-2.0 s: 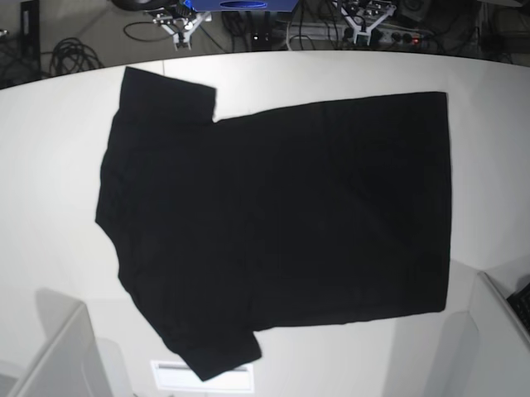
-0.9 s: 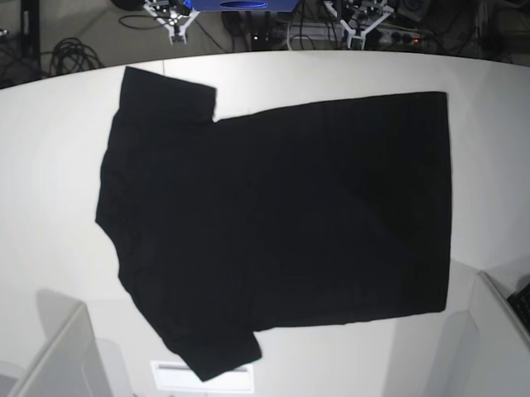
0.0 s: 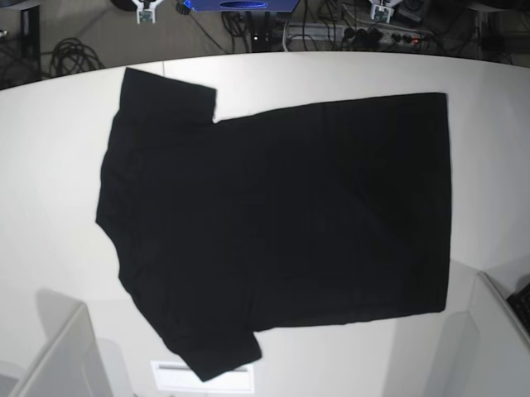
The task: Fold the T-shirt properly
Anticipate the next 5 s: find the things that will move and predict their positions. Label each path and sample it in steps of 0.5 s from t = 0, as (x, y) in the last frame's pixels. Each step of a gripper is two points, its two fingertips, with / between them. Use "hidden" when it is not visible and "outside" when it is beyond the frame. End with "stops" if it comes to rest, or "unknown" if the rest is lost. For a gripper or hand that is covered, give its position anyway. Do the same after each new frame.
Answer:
black T-shirt: (270, 218) (270, 218) (270, 218) (270, 218) (270, 218) (270, 218) (271, 218) (271, 218) (271, 218) (273, 204) (278, 193)
robot's left gripper: (375, 10)/(374, 10) (409, 38)/(408, 38) (405, 50)/(405, 50) (474, 87)/(452, 90) (492, 87)/(468, 90) (489, 86)/(466, 88) (456, 91)/(435, 95) (448, 106)/(427, 112) (430, 112)/(429, 113) (432, 96)/(431, 96) (444, 94)/(443, 94)
robot's right gripper: (158, 5)/(158, 5) (114, 34)/(114, 34) (94, 86)/(94, 86) (120, 125)/(102, 118) (113, 112)/(99, 103) (135, 112)/(120, 105) (133, 103)/(132, 103) (133, 103)/(133, 102) (133, 103)/(133, 103) (136, 87)/(136, 87) (136, 98)/(135, 98)

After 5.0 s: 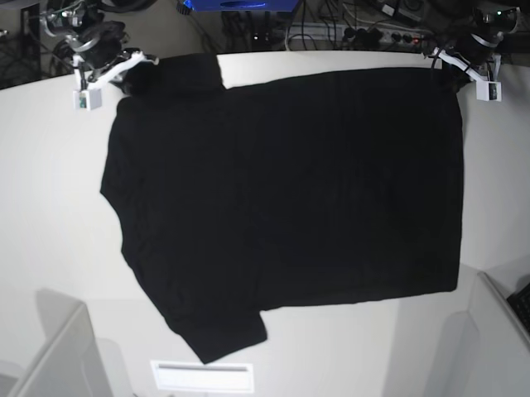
black T-shirt: (278, 193) (279, 195) (281, 198) (285, 205) (286, 218) (288, 224) (289, 228) stops
robot's left gripper: (444, 94)/(443, 94) (444, 98)/(443, 98) (451, 112)/(451, 112) (460, 124)/(459, 124) (465, 134)/(465, 135) (462, 143)/(462, 144) (466, 154)/(466, 155) (469, 157)/(469, 158) (471, 166)/(470, 167) (469, 168)/(469, 169) (478, 165)/(467, 188)
robot's right gripper: (136, 98)/(135, 98) (147, 135)/(146, 135) (149, 165)/(148, 165) (153, 187)/(152, 187) (159, 211)/(158, 211) (176, 230)/(176, 230) (173, 241)/(173, 241) (164, 248)/(164, 248) (171, 246)/(171, 246) (171, 247)/(170, 247) (174, 248)/(163, 245)

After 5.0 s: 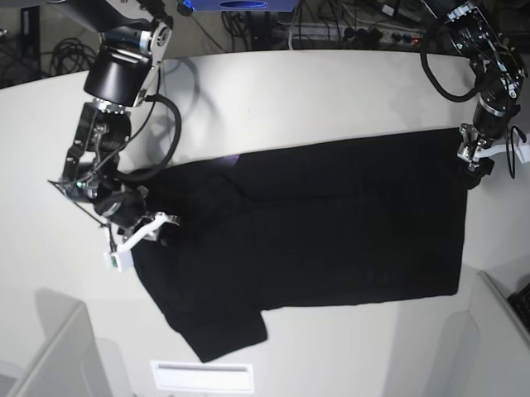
robot's left gripper: (478, 165)/(467, 188) (486, 127)/(473, 149) (487, 129)/(470, 147) (479, 129)/(464, 149) (478, 132)/(463, 152) (469, 148)/(468, 149) (470, 143)/(469, 144) (471, 142)/(471, 143) (487, 123)/(468, 144) (467, 143)/(450, 163) (454, 150)/(449, 158)
robot's right gripper: (174, 248)/(163, 245) (110, 220)/(99, 213) (119, 175)/(109, 164) (119, 186)/(111, 174) (133, 200)/(121, 183) (130, 207)/(118, 190) (127, 205)/(117, 190) (123, 194)/(122, 193) stops

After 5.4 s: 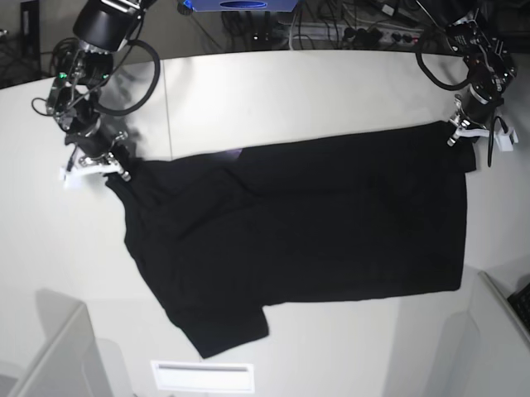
black T-shirt: (292, 225) (288, 203) (283, 181) (279, 169) (279, 163) stops
robot's left gripper: (455, 147)/(454, 148) (456, 127)/(455, 128) (457, 115)/(456, 115) (459, 107)/(458, 108) (459, 97)/(458, 98) (467, 93)/(453, 100) (510, 79)/(488, 98) (518, 113)/(517, 113) (514, 109)/(514, 109) stops
robot's right gripper: (122, 186)/(121, 185) (114, 160)/(113, 159) (106, 121)/(105, 120) (107, 101)/(106, 100) (107, 96)/(106, 95) (112, 100)/(104, 89) (76, 97)/(68, 85) (126, 179)/(113, 172) (143, 269)/(122, 258) (144, 274)/(124, 265) (167, 272)/(147, 264)

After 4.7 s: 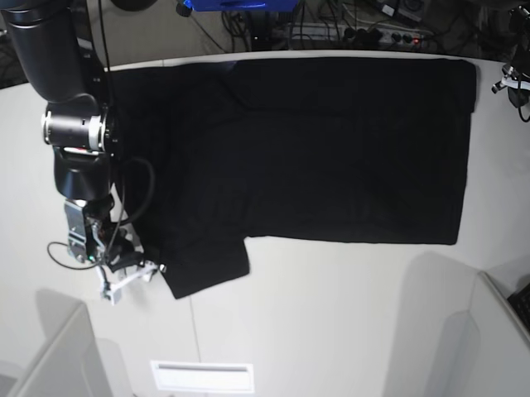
robot's left gripper: (515, 107)/(515, 107) (515, 107)/(515, 107) (516, 116)/(516, 116) (516, 179)/(495, 192) (482, 235)/(455, 242) (471, 241)/(445, 250) (466, 242)/(441, 253) (453, 246)/(434, 252) (442, 246)/(440, 246) (447, 234)/(445, 234) (456, 226)/(455, 226)
robot's right gripper: (153, 274)/(133, 265) (169, 271)/(148, 263) (156, 264)/(156, 264) (157, 265)/(157, 265) (157, 265)/(157, 265) (157, 265)/(156, 265) (157, 265)/(156, 265) (157, 265)/(157, 265) (154, 263)/(154, 263) (149, 264)/(149, 264) (142, 265)/(142, 265)

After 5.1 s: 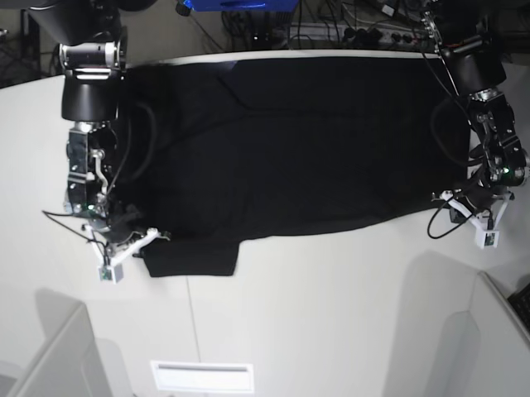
black T-shirt: (279, 154) (278, 148) (277, 141) (280, 128) (282, 121) (283, 116) (285, 111) stops
robot's left gripper: (454, 223)/(453, 223) (447, 221)/(445, 221) (457, 194)/(455, 194) (460, 176)/(458, 176) (471, 164)/(470, 163) (470, 153)/(469, 152) (478, 138)/(476, 138) (473, 115)/(472, 115) (472, 111)/(470, 110) (476, 107)/(459, 103) (441, 100)/(441, 100)
robot's right gripper: (143, 261)/(142, 261) (127, 247)/(127, 247) (123, 238)/(123, 238) (104, 221)/(104, 221) (112, 191)/(112, 191) (109, 172)/(109, 172) (98, 159)/(98, 159) (109, 138)/(109, 138) (113, 123)/(112, 123) (116, 130)/(114, 129) (135, 125)/(135, 125)

